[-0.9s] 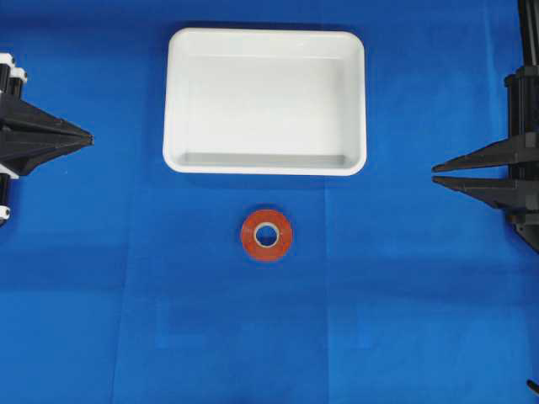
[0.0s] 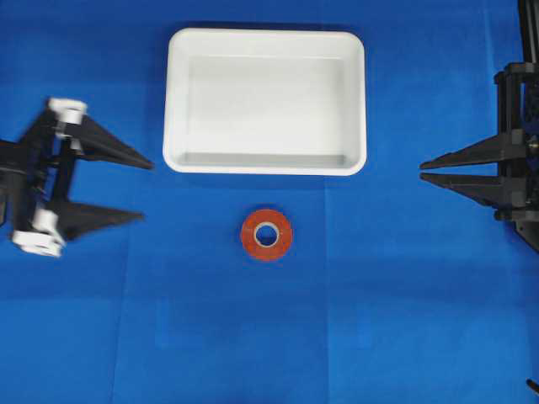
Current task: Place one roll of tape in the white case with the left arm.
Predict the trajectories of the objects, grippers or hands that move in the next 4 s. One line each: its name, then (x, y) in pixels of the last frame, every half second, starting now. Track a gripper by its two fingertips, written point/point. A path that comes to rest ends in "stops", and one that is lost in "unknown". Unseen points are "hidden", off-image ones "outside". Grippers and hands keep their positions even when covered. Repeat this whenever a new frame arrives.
red tape roll: (266, 235) (266, 235) (266, 235) (266, 235) (268, 227) (266, 190) (261, 134) (261, 112) (263, 112)
left gripper: (153, 166)/(144, 216) (238, 213)/(234, 265) (269, 218)/(265, 279) (274, 213)/(271, 275) (273, 204)/(265, 257) (268, 166)/(263, 215) (262, 110)/(263, 160) (259, 85)/(265, 139) (259, 81)/(268, 140)
right gripper: (419, 166)/(419, 176) (403, 164)/(403, 173) (398, 164)/(398, 173) stops

